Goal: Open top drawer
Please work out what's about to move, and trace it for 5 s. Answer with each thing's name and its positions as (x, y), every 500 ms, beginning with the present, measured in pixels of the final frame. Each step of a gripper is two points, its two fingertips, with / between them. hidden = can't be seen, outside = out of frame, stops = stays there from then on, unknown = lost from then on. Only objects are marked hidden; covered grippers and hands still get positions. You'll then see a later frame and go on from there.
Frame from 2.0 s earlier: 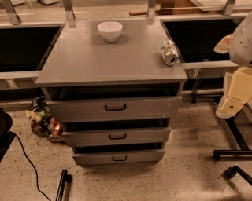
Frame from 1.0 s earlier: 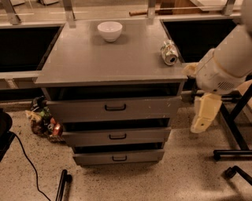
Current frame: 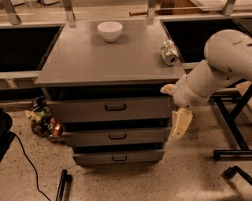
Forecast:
gray top drawer: (115, 104) (115, 104) (115, 104) (115, 104) (114, 107) (114, 111) (115, 117) (115, 116) stops
robot gripper with yellow fingers: (161, 91)/(174, 139) (154, 91)/(166, 136) (147, 91)/(159, 133) (141, 92)/(151, 131) (139, 99)/(147, 129) (139, 107)/(143, 125) (140, 119)/(143, 128) (140, 116)/(143, 125) (140, 115)/(143, 124) (140, 110)/(146, 134) (137, 106)/(152, 148)

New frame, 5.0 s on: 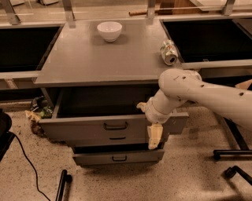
gray top drawer: (115, 115) (115, 116) (115, 120) (115, 125) (115, 127) (115, 127) (115, 128) stops
robot gripper with yellow fingers: (137, 106)/(152, 148) (137, 115)/(153, 155) (138, 121)/(148, 149) (141, 130)/(146, 146) (143, 134)/(148, 148) (144, 133)/(148, 148) (144, 134)/(149, 148) (144, 135)/(149, 149) (144, 132)/(155, 156) (147, 121)/(166, 159) (157, 102)/(181, 145)

